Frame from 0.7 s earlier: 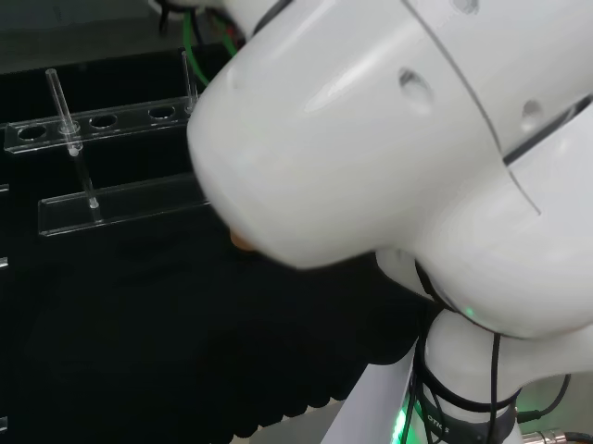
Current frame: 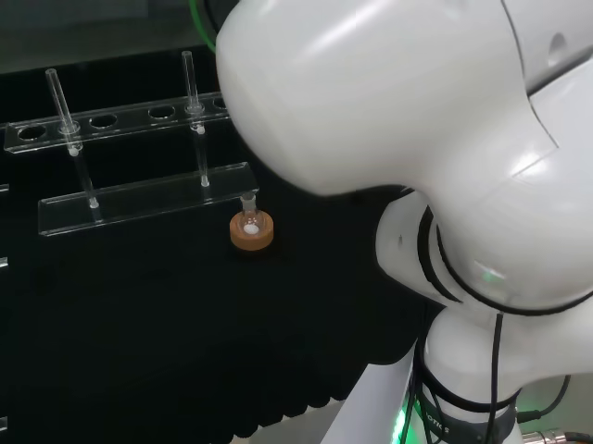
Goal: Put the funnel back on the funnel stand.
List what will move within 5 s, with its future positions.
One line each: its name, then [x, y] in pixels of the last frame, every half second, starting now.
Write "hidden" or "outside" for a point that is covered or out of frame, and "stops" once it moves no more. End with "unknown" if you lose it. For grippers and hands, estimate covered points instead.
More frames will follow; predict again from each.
translucent funnel: hidden hidden hidden [204, 44] [226, 21] [234, 19] [234, 32] [233, 44] [232, 53] [230, 61] [228, 70]
robot's hand: [264, 68] [259, 60] [245, 58] [211, 48] [224, 21] [250, 45] [237, 53] [243, 59] [239, 63] [240, 70] [235, 81]

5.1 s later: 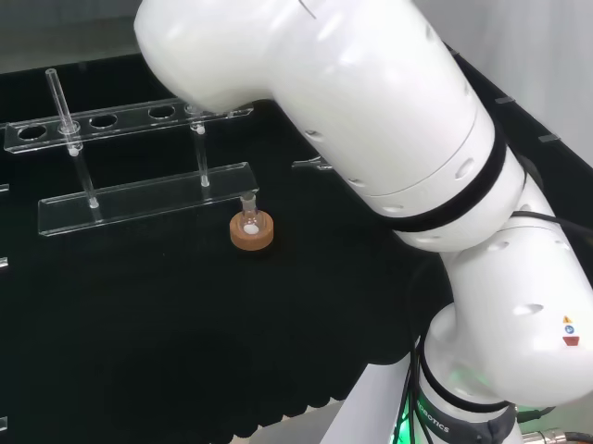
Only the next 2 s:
translucent funnel: [228, 72] [222, 78] [225, 92] hidden hidden
robot's hand: [234, 83] [223, 80] [220, 69] [229, 55] [264, 48]

